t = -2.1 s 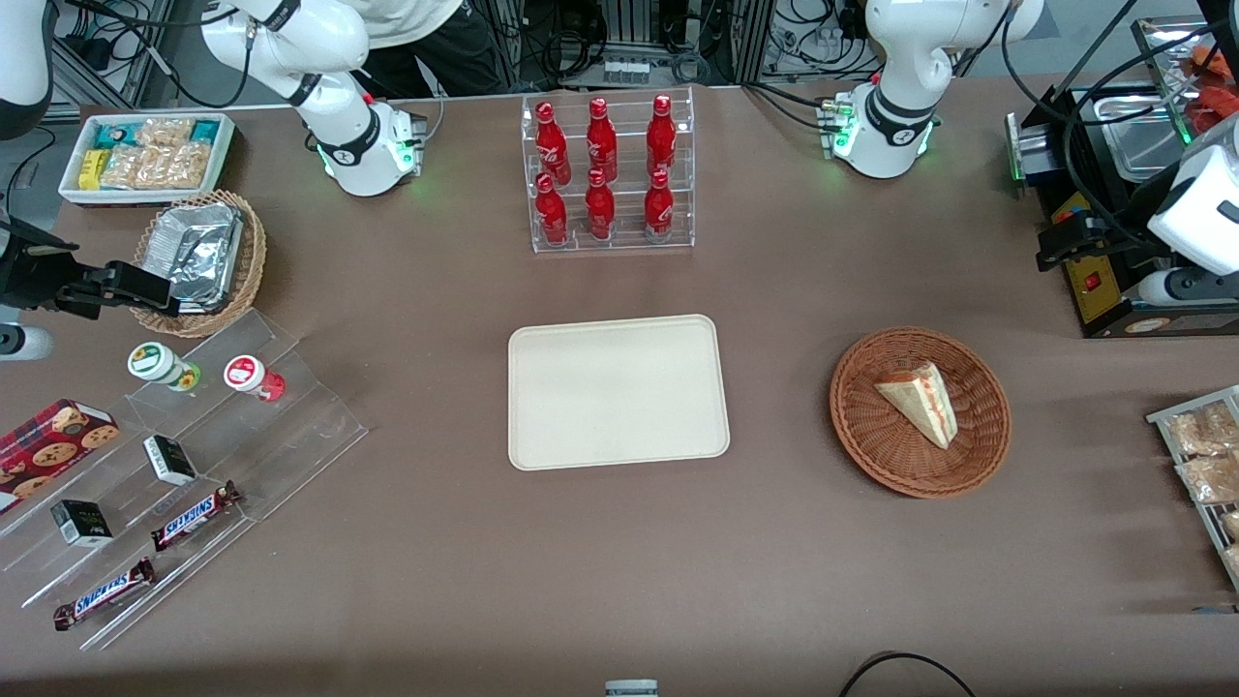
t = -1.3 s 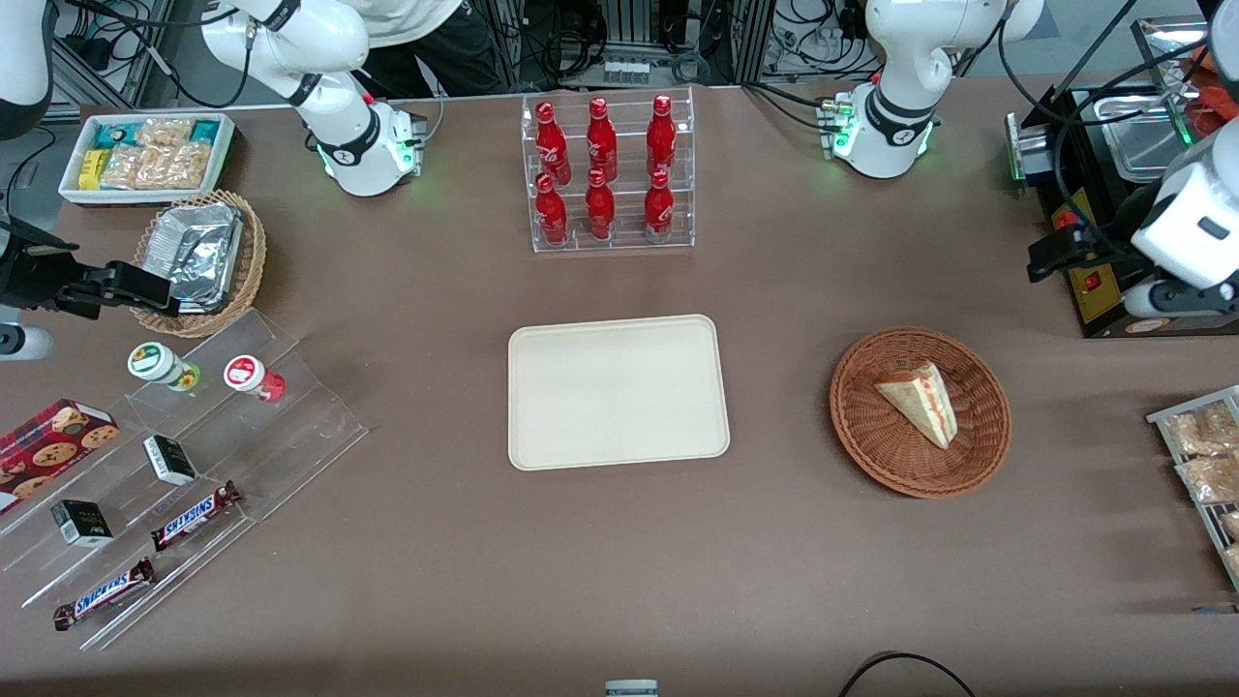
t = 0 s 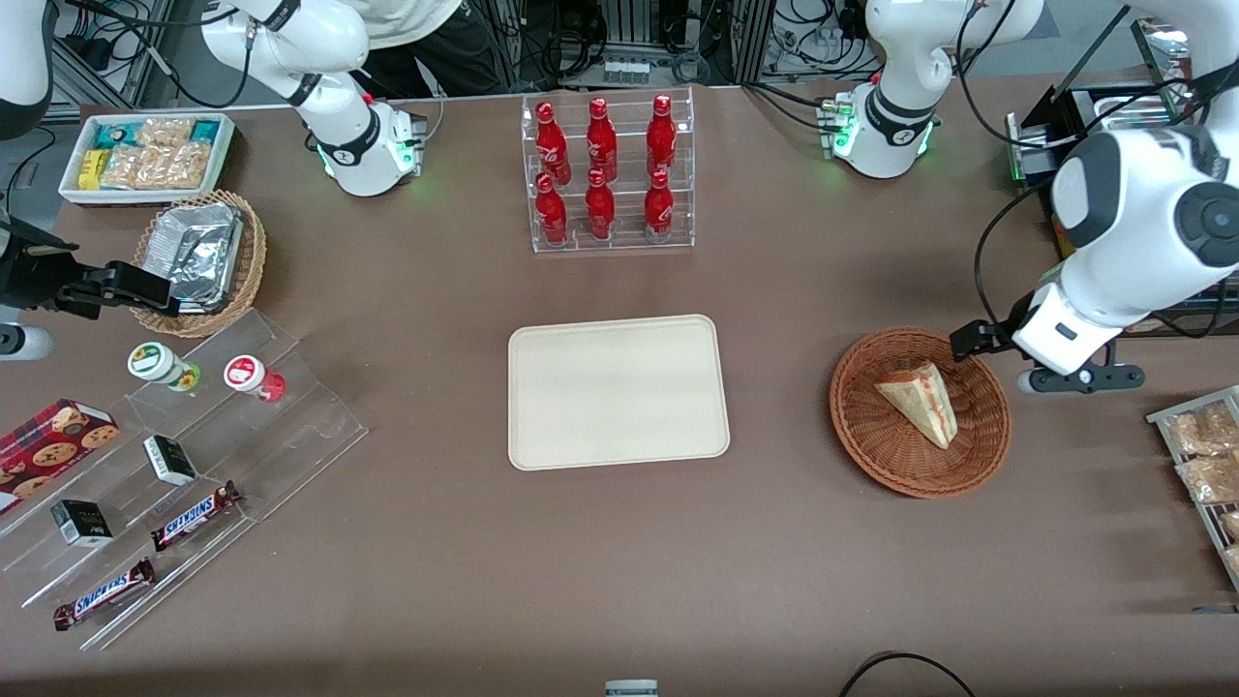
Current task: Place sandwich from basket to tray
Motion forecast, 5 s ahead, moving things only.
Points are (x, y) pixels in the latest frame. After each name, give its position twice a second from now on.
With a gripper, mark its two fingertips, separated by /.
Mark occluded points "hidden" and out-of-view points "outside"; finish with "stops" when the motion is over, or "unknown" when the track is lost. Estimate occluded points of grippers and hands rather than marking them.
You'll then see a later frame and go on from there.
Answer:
triangular sandwich: (922, 401) (922, 401) (922, 401) (922, 401) (922, 401) (922, 401) (922, 400) (923, 397) (909, 393) (836, 389) (764, 390)
gripper: (957, 357)/(1019, 354) (942, 376)/(999, 367) (924, 393)/(970, 369) (917, 401)/(957, 371) (915, 400)/(954, 369) (909, 405)/(946, 373) (906, 405)/(933, 382) (917, 391)/(929, 381) (904, 383)/(913, 378) (827, 374)/(838, 371) (749, 373)/(759, 371)

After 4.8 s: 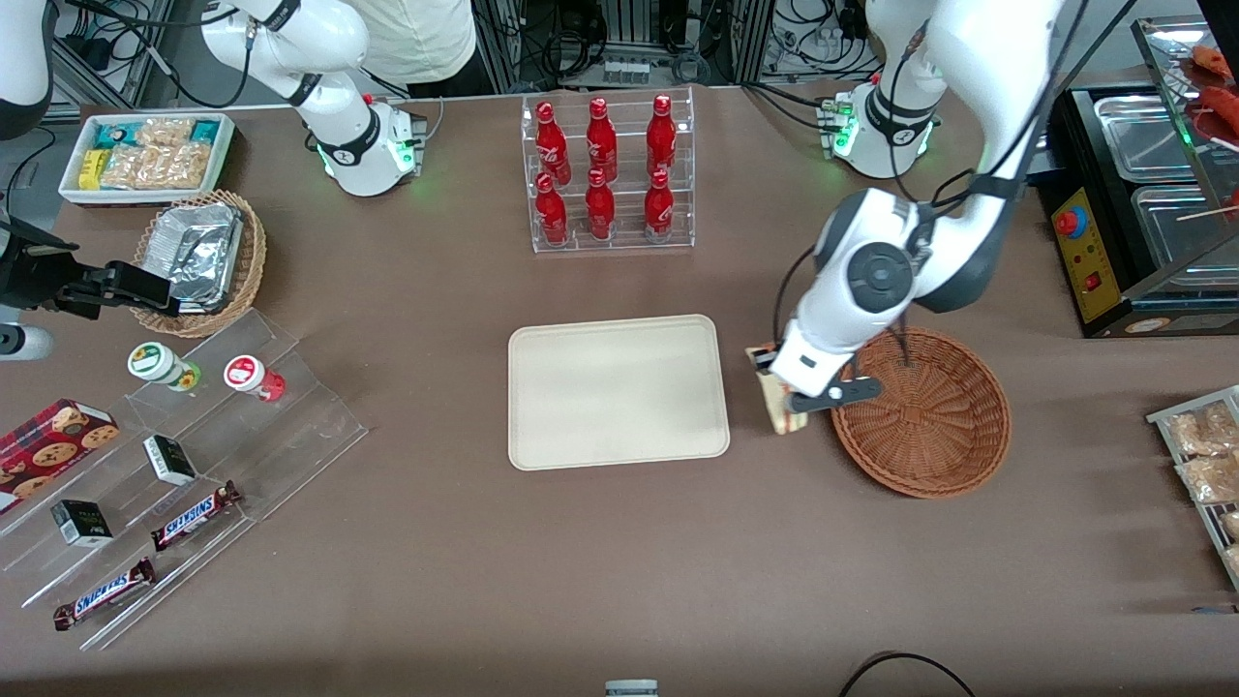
triangular sandwich: (780, 389) (731, 391) (681, 393) (632, 395) stops
gripper: (773, 371)/(783, 369) (701, 379)/(712, 378) (651, 377)/(661, 376) (631, 378)/(641, 378) (621, 378)/(632, 378) (623, 382)/(633, 380) (612, 383)/(640, 379) (596, 386)/(648, 378) (604, 387)/(662, 376) (633, 394)/(695, 379) (723, 406)/(788, 393)

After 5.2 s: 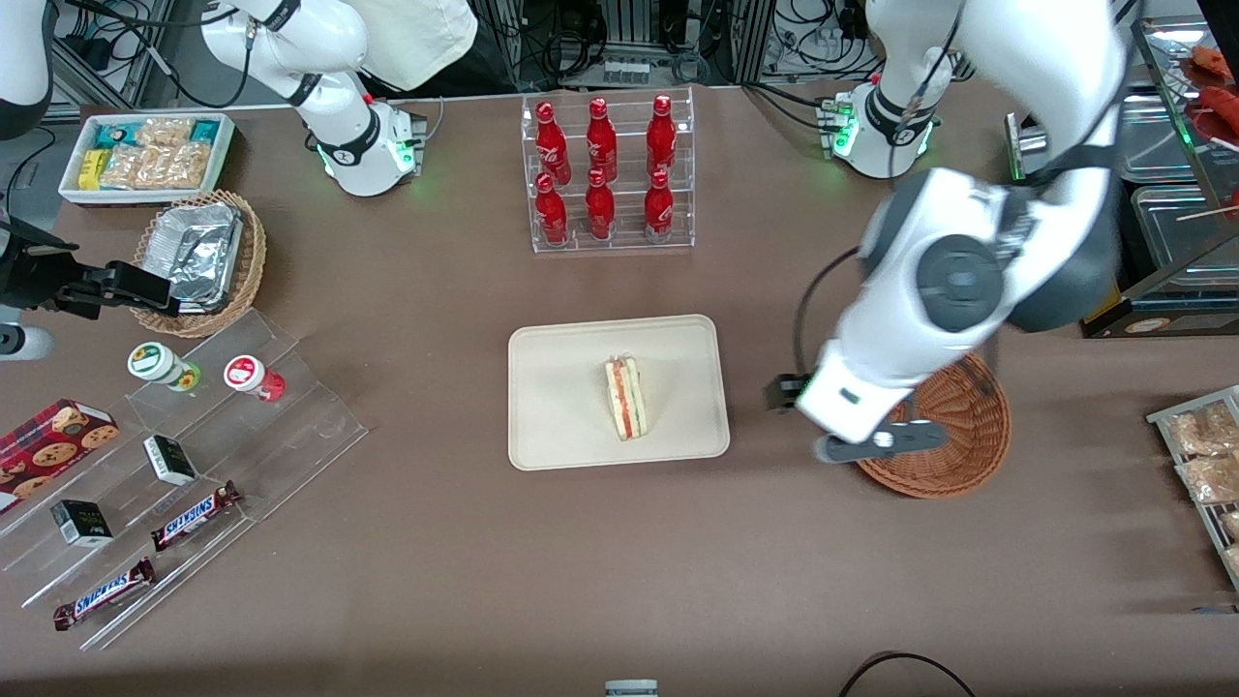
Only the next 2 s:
gripper: (781, 407)/(848, 398) (893, 368)/(963, 372) (958, 321)/(1032, 325) (994, 269)/(1071, 273) (1028, 230)/(1107, 230)

